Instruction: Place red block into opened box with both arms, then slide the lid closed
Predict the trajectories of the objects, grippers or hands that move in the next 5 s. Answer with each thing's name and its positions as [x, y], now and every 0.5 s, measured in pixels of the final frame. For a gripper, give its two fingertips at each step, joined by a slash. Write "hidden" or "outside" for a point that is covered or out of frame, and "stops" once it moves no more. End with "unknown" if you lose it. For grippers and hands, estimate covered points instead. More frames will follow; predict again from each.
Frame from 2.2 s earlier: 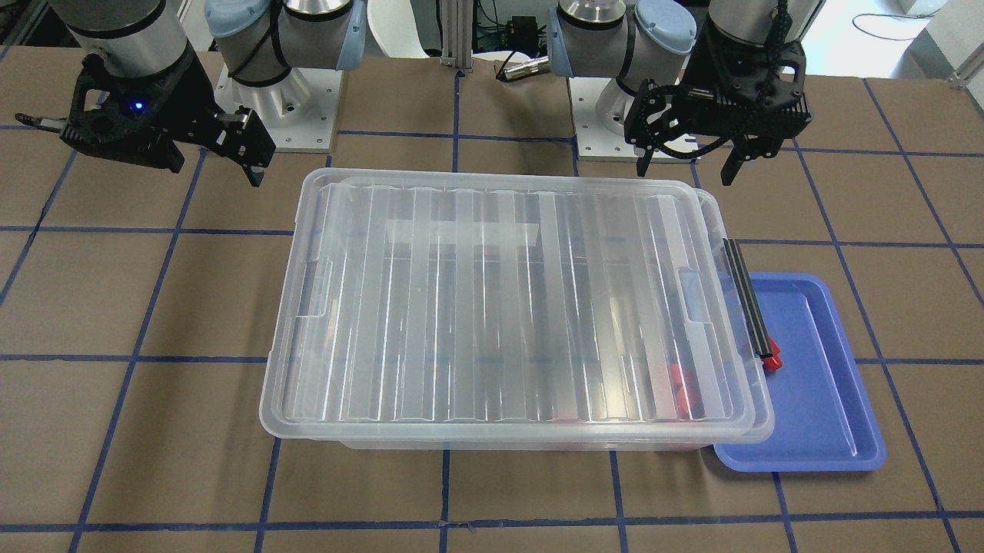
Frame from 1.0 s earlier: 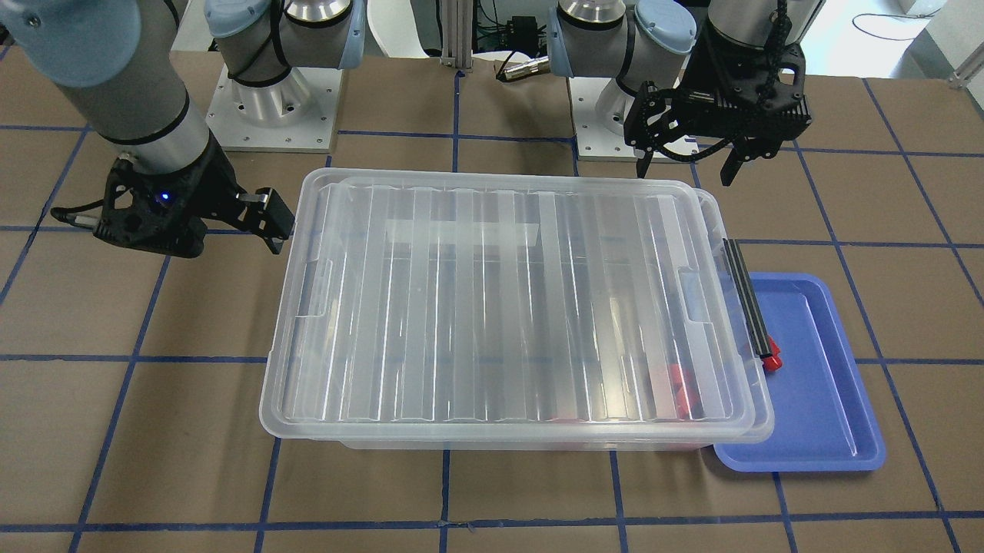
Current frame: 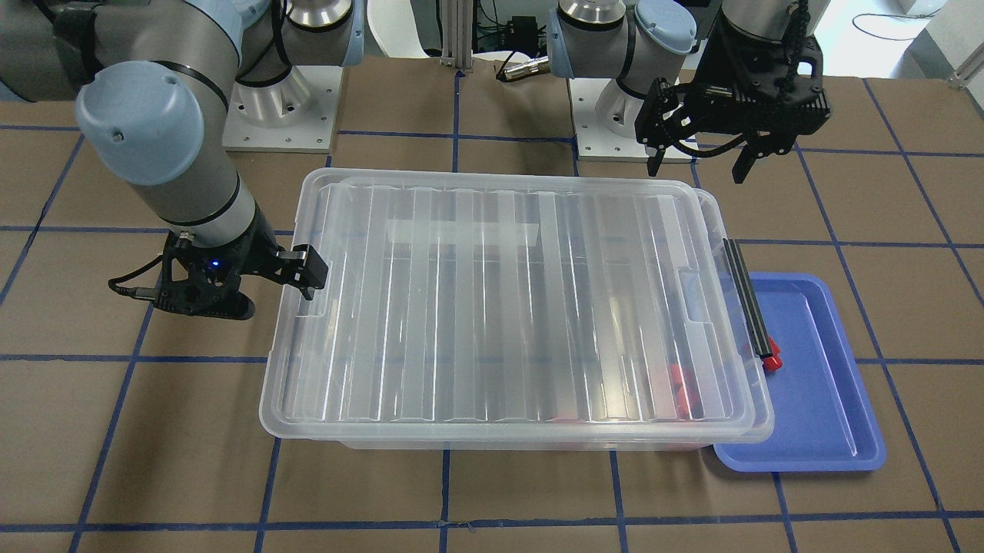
clear plastic lid: [514, 303] [514, 303] [514, 303] [510, 303] [494, 303] [479, 303] [452, 303] [425, 304] [405, 304] [394, 304] [382, 304]
robot's left gripper: [732, 179]/[655, 172] [822, 178]/[746, 182] [899, 199]/[842, 216] [874, 250]/[825, 268] [836, 271]/[789, 287] [837, 296]/[791, 313] [820, 312]/[776, 328] [804, 324]/[762, 340] [789, 336]/[748, 351] [783, 346]/[744, 360] [782, 351]/[743, 365]
robot's right gripper: [308, 293]/[240, 285] [310, 303]/[243, 296] [304, 309]/[238, 301] [303, 309]/[236, 302] [291, 310]/[224, 305] [269, 312]/[200, 308] [240, 316]/[171, 311] [202, 317]/[133, 313] [190, 316]/[119, 313] [181, 314]/[108, 314] [164, 313]/[90, 312]

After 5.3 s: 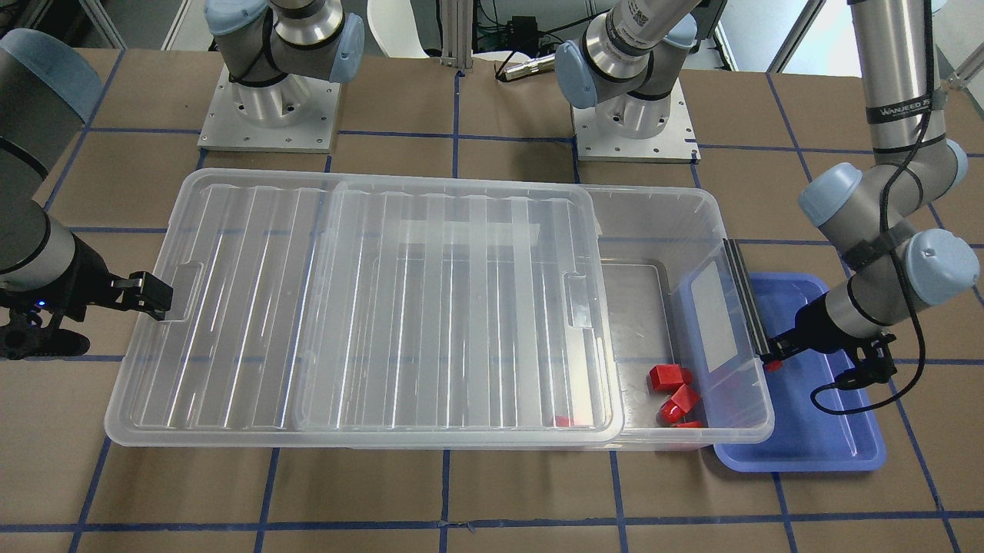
red block: [769, 355] [767, 355] [786, 345] [811, 324] [841, 292] [798, 297] [737, 312] [676, 326] [670, 326] [663, 327] [657, 326]
robot's left gripper: [781, 353]/[743, 367] [773, 356]/[746, 367] [789, 354]/[774, 360] [823, 338]/[807, 344] [863, 301]/[845, 307] [763, 281]/[741, 285] [692, 306]/[670, 308] [684, 327]/[662, 327] [678, 333]/[657, 333] [669, 331]/[648, 331] [663, 327]/[642, 327]
robot's right gripper: [159, 313]/[85, 312] [155, 313]/[81, 312] [149, 312]/[74, 311] [144, 311]/[69, 309] [138, 303]/[59, 301] [132, 267]/[51, 264] [125, 241]/[41, 236] [127, 238]/[42, 234] [128, 239]/[44, 234] [125, 240]/[41, 236] [119, 241]/[34, 239]

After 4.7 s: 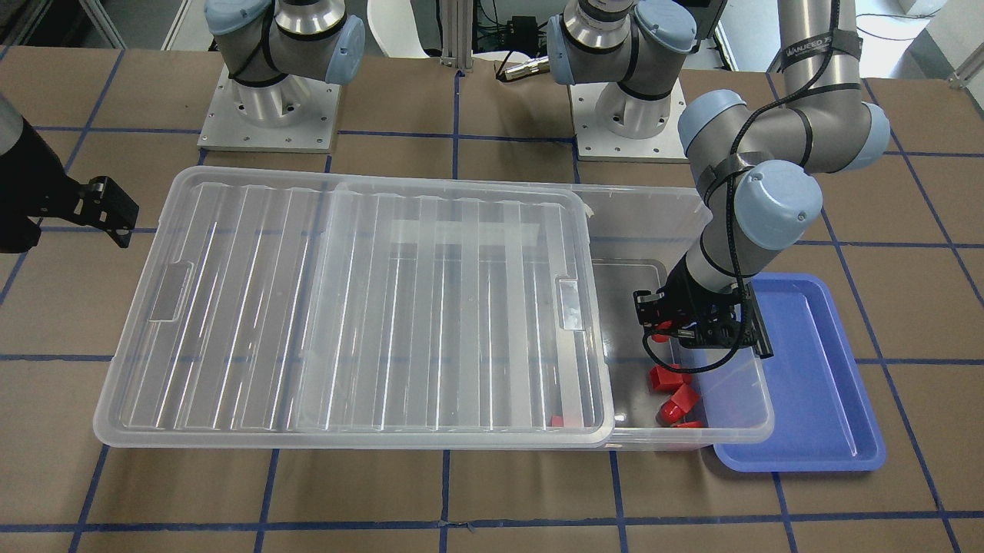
red block: [660, 327] [654, 325] [647, 326] [640, 330] stops
robot's left gripper: [666, 329]/[646, 329] [659, 325]/[639, 325] [656, 325]/[636, 325] [657, 325]/[629, 324] [671, 324]/[631, 324] [703, 295]/[646, 295] [722, 213]/[653, 212] [726, 200]/[654, 199] [725, 204]/[653, 203] stops
robot's right gripper: [124, 241]/[40, 238] [111, 245]/[26, 242] [101, 276]/[14, 273] [95, 302]/[9, 299] [90, 320]/[3, 318] [89, 345]/[3, 343] [99, 351]/[16, 349] [109, 347]/[29, 346] [115, 346]/[36, 346] [125, 346]/[47, 346] [132, 345]/[55, 346]

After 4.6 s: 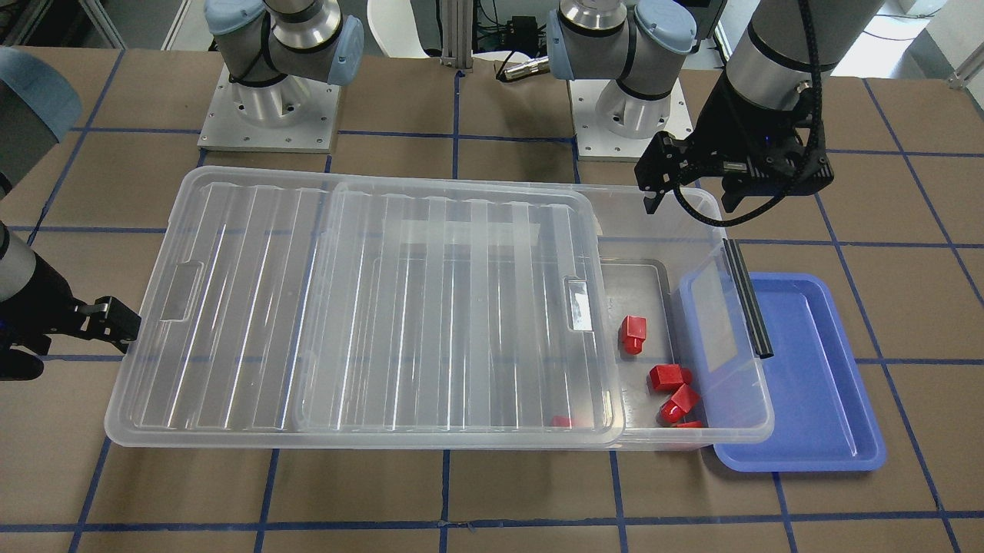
clear plastic lid: [375, 304] [384, 304] [393, 304] [407, 304] [420, 305] [432, 306] [444, 307] [453, 308] [460, 309] [470, 310] [481, 311]
robot's right gripper: [127, 346]/[49, 346] [134, 345]/[58, 346] [148, 343]/[73, 346] [162, 341]/[88, 344] [181, 342]/[108, 346] [192, 342]/[120, 347] [202, 342]/[131, 348] [216, 342]/[145, 349] [221, 342]/[151, 349] [232, 341]/[161, 349] [245, 341]/[175, 349]

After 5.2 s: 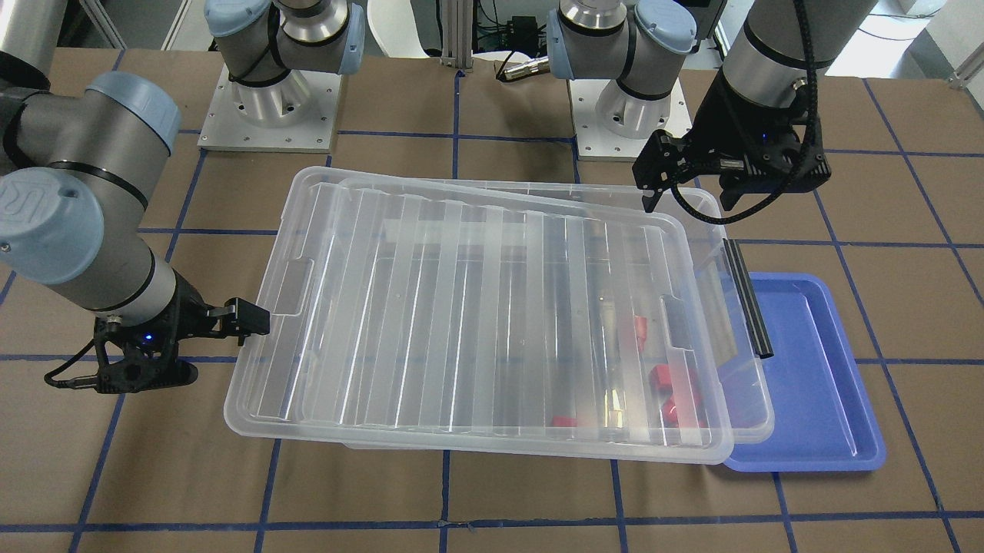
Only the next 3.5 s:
robot's left gripper: [720, 205]/[649, 206] [720, 205]/[649, 206] [722, 200]/[650, 201] [712, 191]/[639, 190] [712, 190]/[638, 188] [722, 179]/[645, 174] [720, 195]/[644, 186] [721, 193]/[644, 183]
robot's right gripper: [248, 341]/[178, 349] [244, 341]/[174, 349] [241, 334]/[169, 342] [233, 312]/[159, 319] [227, 246]/[151, 243] [256, 199]/[180, 192] [267, 192]/[191, 186] [267, 193]/[192, 186]

